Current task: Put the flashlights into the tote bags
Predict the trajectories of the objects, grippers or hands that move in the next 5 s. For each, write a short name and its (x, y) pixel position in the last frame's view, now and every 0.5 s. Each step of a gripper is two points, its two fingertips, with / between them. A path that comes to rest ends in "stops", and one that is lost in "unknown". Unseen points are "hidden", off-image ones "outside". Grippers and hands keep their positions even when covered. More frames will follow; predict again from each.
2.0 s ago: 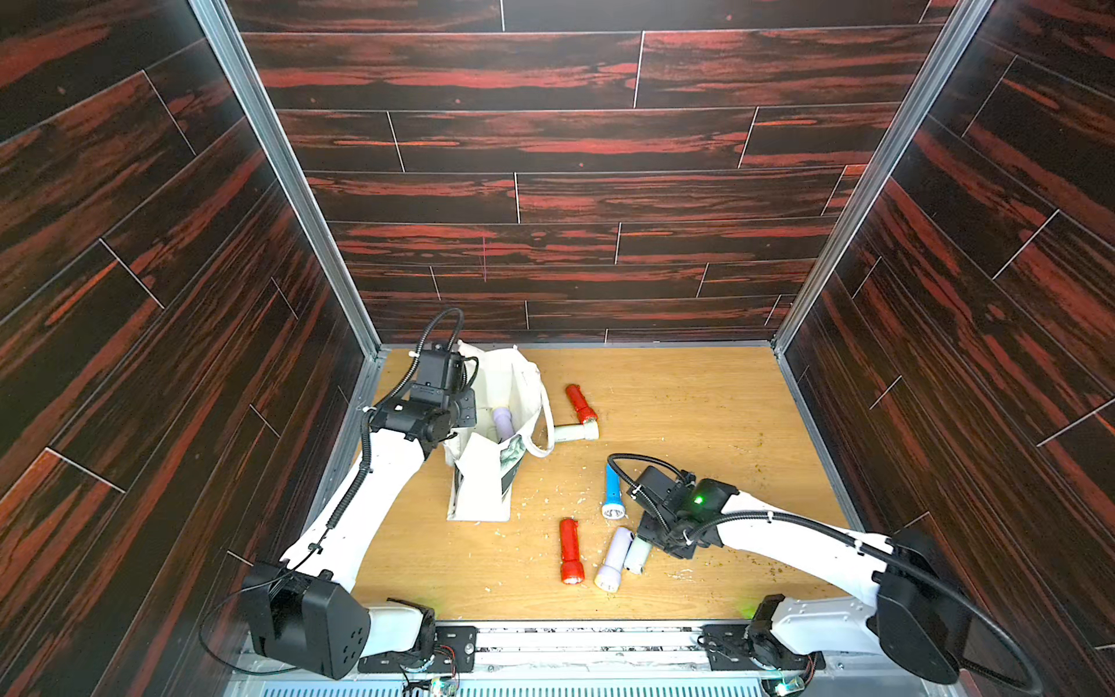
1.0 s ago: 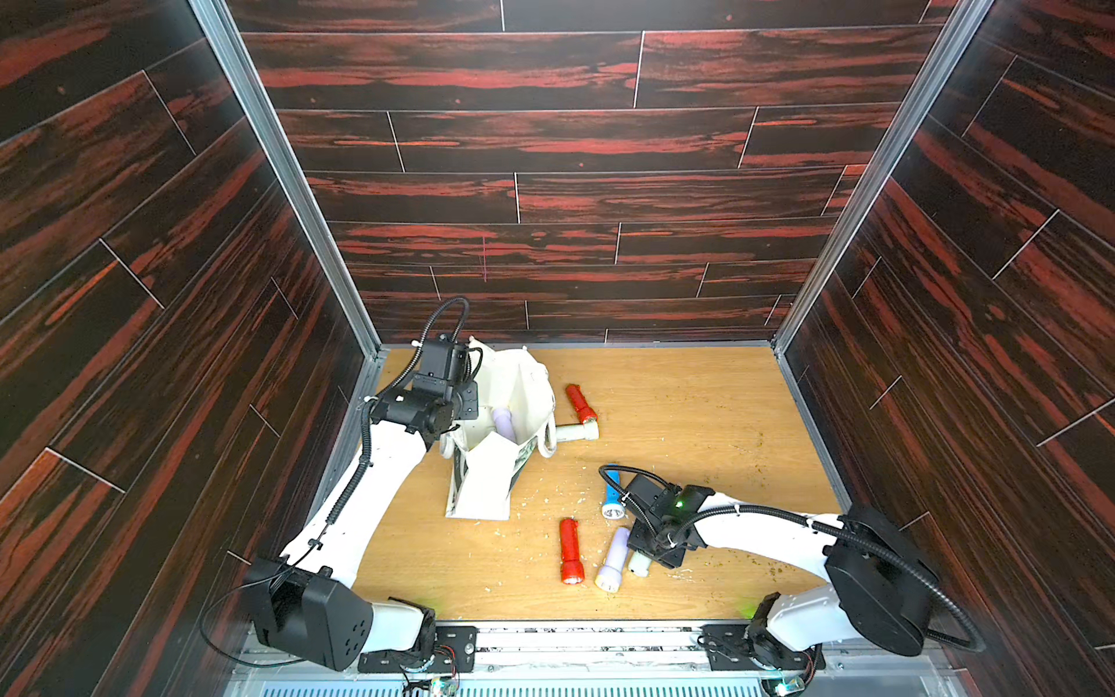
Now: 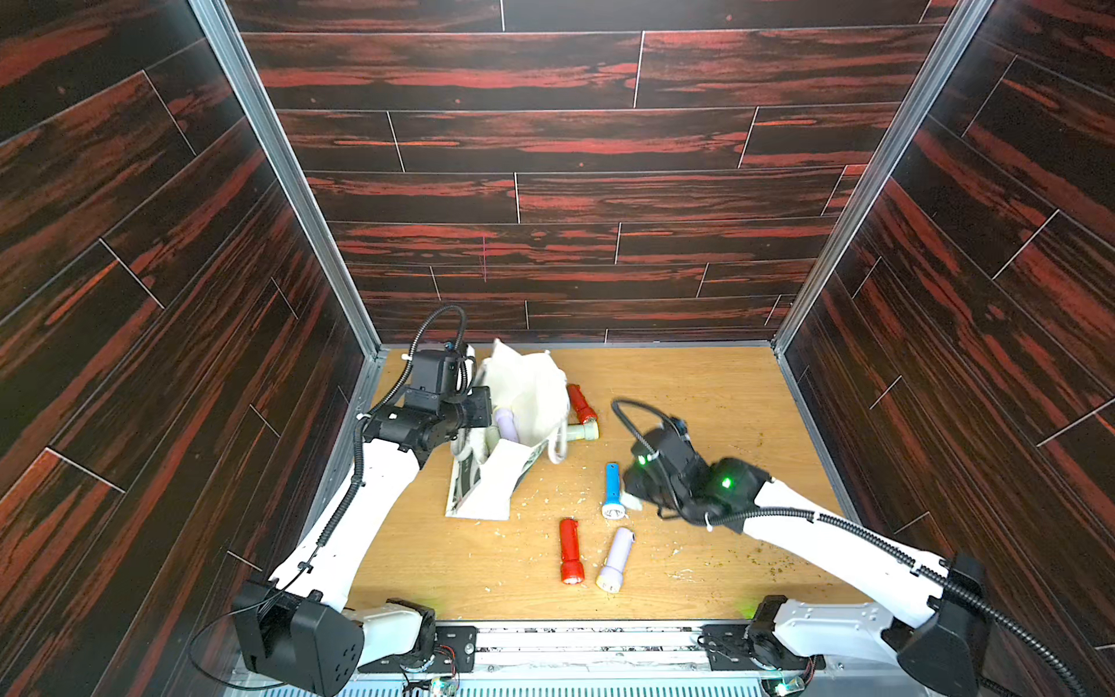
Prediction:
pale green flashlight: (634, 481) (597, 424) (562, 409) (547, 423) (542, 433) (539, 434) (536, 435) (526, 433) (509, 427) (498, 422) (498, 422)
lavender flashlight: (507, 429) (515, 431) (523, 434) (522, 434) (521, 434) (520, 434) (519, 434) (512, 431) (497, 428) (484, 423) (484, 423)
left gripper: (486, 415)/(488, 408) (502, 410)/(504, 403) (503, 405)/(505, 399) (500, 403)/(502, 397) (498, 402)/(499, 397) (496, 402)/(498, 396) (495, 401)/(497, 396) (478, 408)/(480, 401) (461, 416)/(465, 411) (453, 420)/(456, 415) (453, 420)/(456, 415)
right gripper: (624, 477)/(645, 483) (585, 425)/(607, 428) (549, 406)/(572, 409) (535, 422)/(557, 423) (530, 432)/(554, 432) (526, 430)/(553, 431) (522, 429)/(552, 431) (539, 405)/(569, 409) (591, 438)/(621, 443) (605, 476)/(632, 481) (600, 479)/(628, 484)

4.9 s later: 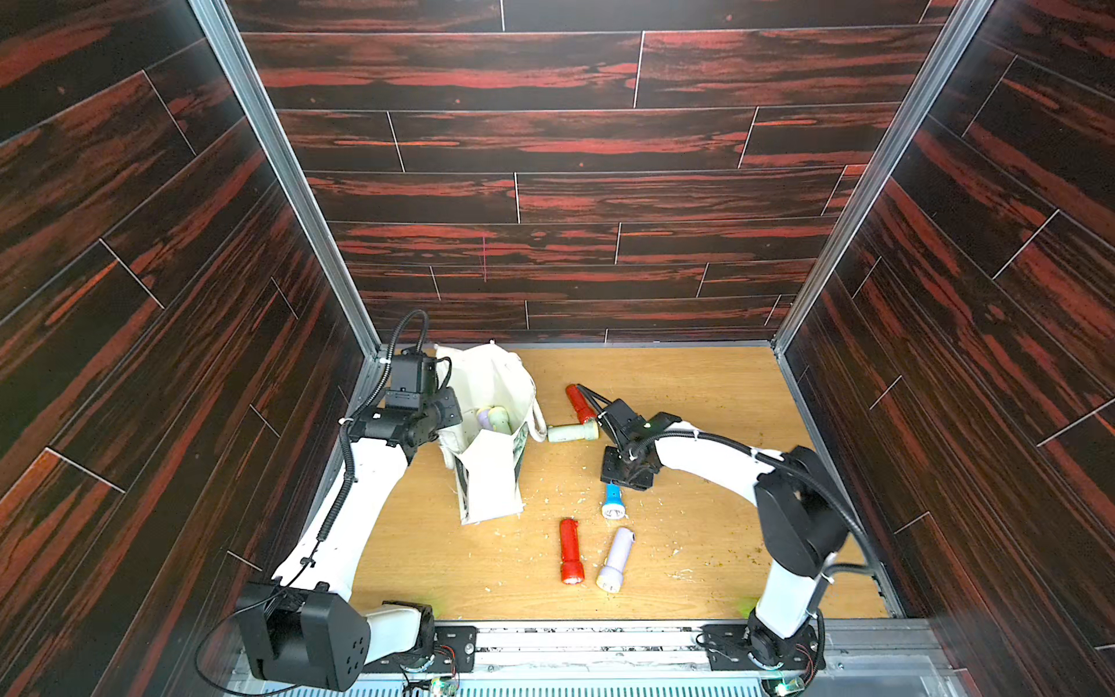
white tote bag: (488, 429) (488, 429) (488, 429) (488, 429) (491, 427) (504, 426) (523, 429) (527, 433) stops
pale green flashlight: (498, 422) (498, 422) (498, 422) (498, 422) (500, 422) (510, 424) (528, 429) (534, 432) stops
blue flashlight: (613, 491) (613, 491) (612, 489) (616, 476) (619, 461) (617, 437) (608, 406) (579, 405) (569, 416) (563, 430) (561, 434)
lavender flashlight: (484, 423) (484, 423) (484, 423) (484, 423) (486, 424) (495, 426) (512, 429) (518, 429) (522, 430) stops
left gripper: (453, 420)/(456, 415) (453, 420)/(456, 415) (455, 420)/(458, 415) (455, 419)/(458, 414) (460, 415)/(462, 409) (476, 407)/(478, 401) (498, 401)/(500, 396) (511, 404)/(513, 398) stops
right gripper: (601, 479)/(629, 484) (598, 479)/(625, 484) (604, 478)/(623, 482) (607, 466)/(628, 470) (610, 449)/(631, 454) (608, 424)/(629, 429) (599, 394)/(620, 399) (569, 394)/(590, 398) (558, 408)/(579, 411) (551, 426)/(574, 428) (548, 430)/(570, 432)

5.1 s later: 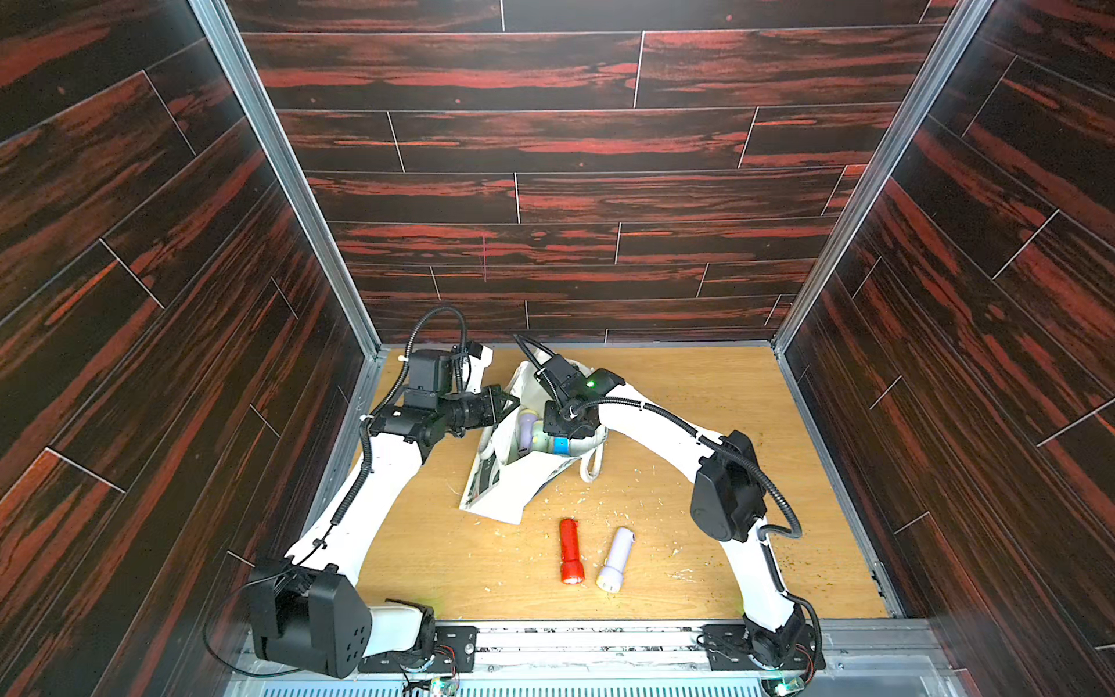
white tote bag: (530, 439) (530, 439) (528, 433) (517, 429) (495, 426) (483, 425) (479, 425) (476, 425) (476, 425) (477, 425) (487, 423)
pale green flashlight: (540, 437) (538, 437) (537, 434) (527, 431) (506, 425) (494, 421) stops
blue flashlight: (561, 434) (554, 437) (551, 434) (541, 430) (520, 423) (508, 420) stops
red flashlight: (570, 551) (570, 551) (570, 551) (570, 551) (570, 551) (570, 551) (570, 551) (570, 549) (572, 539) (574, 530) (588, 495)
lavender flashlight: (526, 434) (526, 434) (523, 431) (516, 428) (494, 423) (483, 422) stops
left gripper: (517, 404)/(519, 399) (517, 404)/(519, 399) (506, 404)/(508, 399) (483, 411)/(484, 405) (454, 414)/(457, 408) (439, 415)/(442, 409) (432, 415)/(436, 409) (427, 414)/(431, 409) (430, 413)/(434, 408) (433, 412)/(436, 407) (450, 402)/(452, 396)
right gripper: (547, 430)/(570, 432) (542, 432)/(573, 434) (546, 394)/(575, 399) (583, 412)/(611, 417) (584, 479)/(613, 484) (574, 517)/(603, 521) (564, 531)/(592, 533) (556, 540)/(584, 541) (559, 533)/(584, 534) (562, 526)/(585, 527) (578, 489)/(600, 492)

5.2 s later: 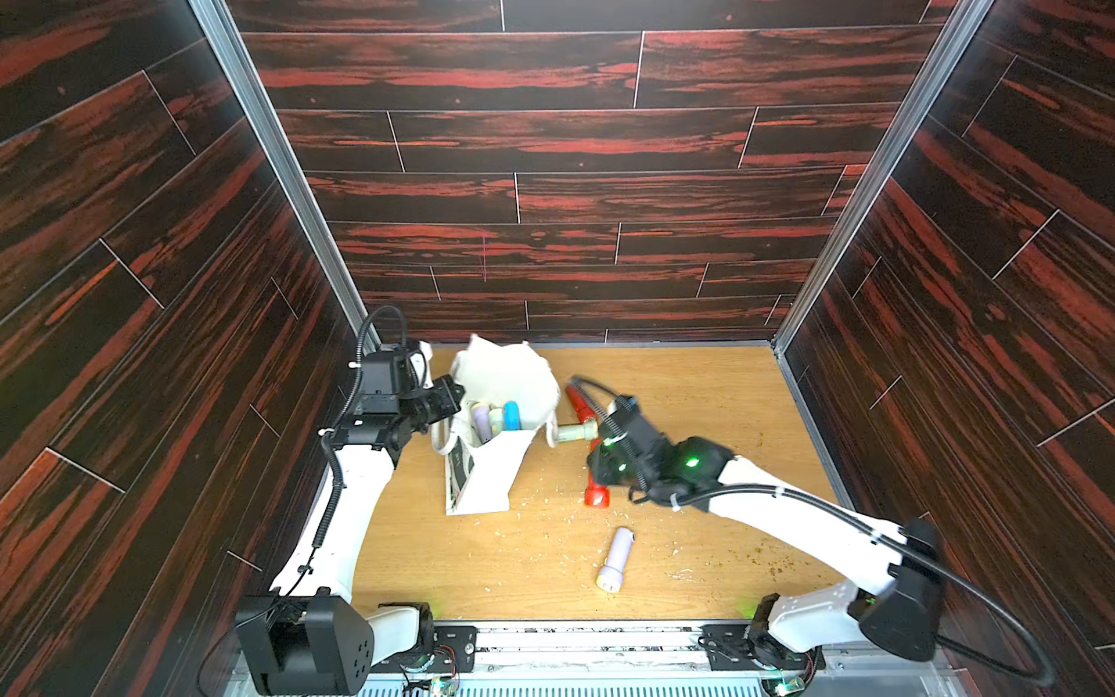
white tote bag: (493, 422) (521, 436) (524, 439) (526, 443) (527, 443) (527, 444) (528, 444) (525, 442) (517, 437) (506, 436) (500, 436)
pale green flashlight: (497, 423) (526, 439) (531, 443) (537, 446) (536, 447) (535, 447) (535, 448) (534, 446) (531, 441) (524, 438) (517, 436)
blue flashlight: (512, 422) (540, 443) (544, 448) (547, 453) (546, 454) (546, 454) (545, 454) (543, 452) (538, 451) hidden hidden
red flashlight: (598, 474) (605, 430) (584, 433) (564, 436) (563, 441) (561, 447) (559, 452) (555, 449) (547, 440) (538, 433) (531, 429)
lavender flashlight: (483, 425) (514, 432) (519, 434) (524, 436) (524, 436) (524, 437) (524, 437) (524, 436) (521, 432) (513, 430) (505, 429)
left gripper: (460, 396)/(462, 389) (497, 399)/(498, 394) (502, 400)/(503, 395) (507, 401)/(509, 396) (508, 401)/(509, 396) (508, 401)/(510, 396) (508, 400)/(510, 395) (498, 400)/(499, 394) (477, 406)/(479, 399) (460, 417)/(463, 411) (455, 420)/(458, 415)
right gripper: (589, 467)/(610, 470) (596, 422)/(617, 425) (575, 425)/(597, 428) (554, 429)/(577, 430) (552, 435)/(575, 437) (549, 442)/(574, 444) (546, 444)/(573, 447) (555, 425)/(584, 430) (590, 450)/(617, 458) (618, 519)/(646, 529) (614, 545)/(642, 556)

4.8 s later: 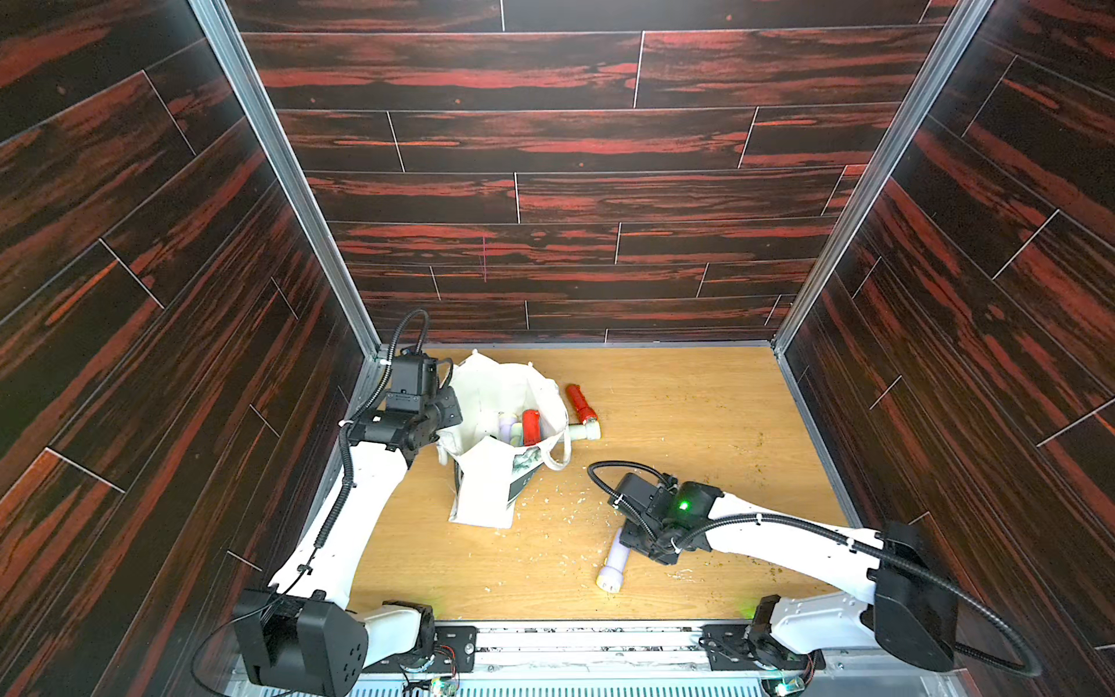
lavender flashlight: (615, 559) (616, 560) (620, 563) (617, 554) (609, 509) (603, 446) (576, 408) (558, 421) (550, 429) (545, 436) (536, 438)
left gripper: (455, 420)/(458, 415) (455, 420)/(458, 415) (455, 420)/(458, 415) (458, 418)/(461, 412) (474, 405)/(476, 399) (485, 399)/(487, 392) stops
right gripper: (620, 542)/(648, 552) (608, 548)/(636, 560) (608, 551)/(635, 561) (608, 544)/(631, 550) (599, 499)/(622, 506) (594, 438)/(615, 443) (564, 398)/(586, 402) (543, 412)/(567, 414) (536, 424)/(560, 425) stops

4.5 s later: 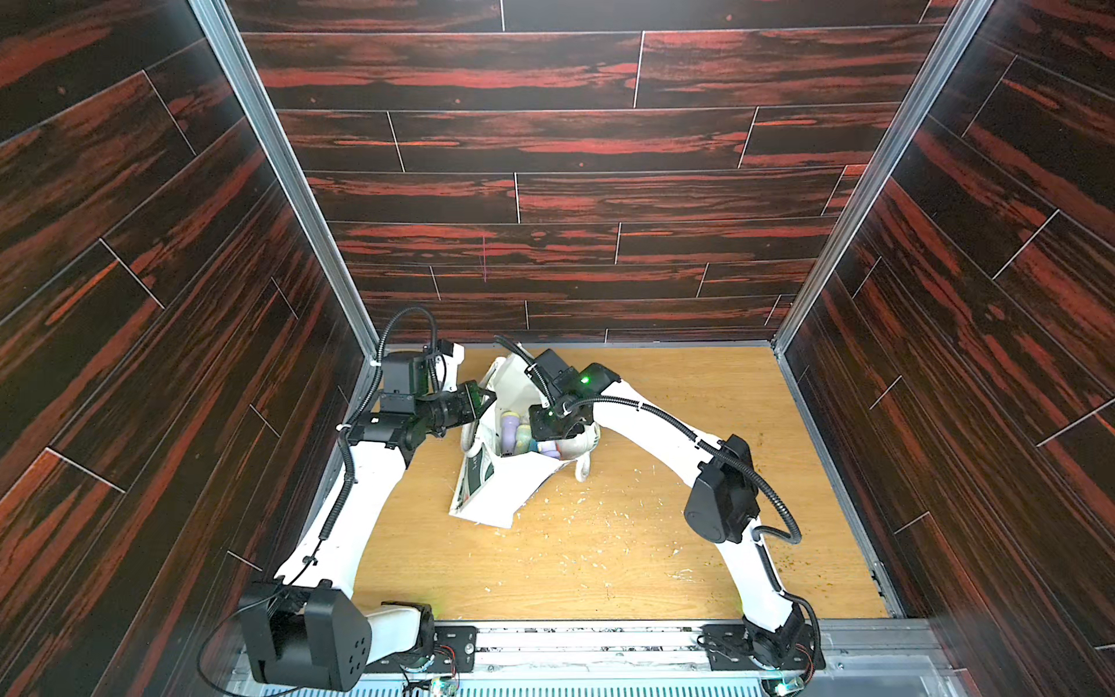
white tote bag: (519, 439) (519, 439) (519, 439) (511, 436) (496, 435) (479, 432) (479, 432) (479, 432) (481, 432) stops
pale green flashlight: (523, 441) hidden hidden (519, 437) (507, 434) (490, 430) stops
red flashlight: (545, 439) (545, 438) (545, 437) (536, 431) (523, 426) (505, 420) stops
lavender flashlight: (545, 436) (536, 438) (526, 441) (494, 445) (485, 442) (467, 441) stops
red flashlight with white rim: hidden hidden hidden (580, 404) (580, 404) (580, 404) (578, 405) (577, 406) (584, 403) (592, 398) (603, 380)
lavender flashlight: (509, 434) (509, 434) (509, 434) (505, 430) (493, 428) (474, 427) stops
left gripper: (493, 399)/(495, 394) (491, 399)/(493, 394) (490, 399)/(491, 394) (469, 405)/(472, 399) (443, 419)/(447, 414) (430, 422)/(436, 416) (430, 422)/(436, 416) (430, 422)/(436, 416) (434, 418)/(439, 412) (439, 414)/(443, 408) (450, 407)/(453, 400)
right gripper: (531, 434)/(556, 434) (529, 427)/(556, 429) (526, 420)/(556, 423) (544, 392)/(572, 398) (571, 388)/(597, 394) (577, 392)/(599, 394) (570, 397)/(593, 397) (564, 403)/(587, 399) (573, 400)/(594, 397) (582, 396)/(601, 395) (594, 379)/(612, 379)

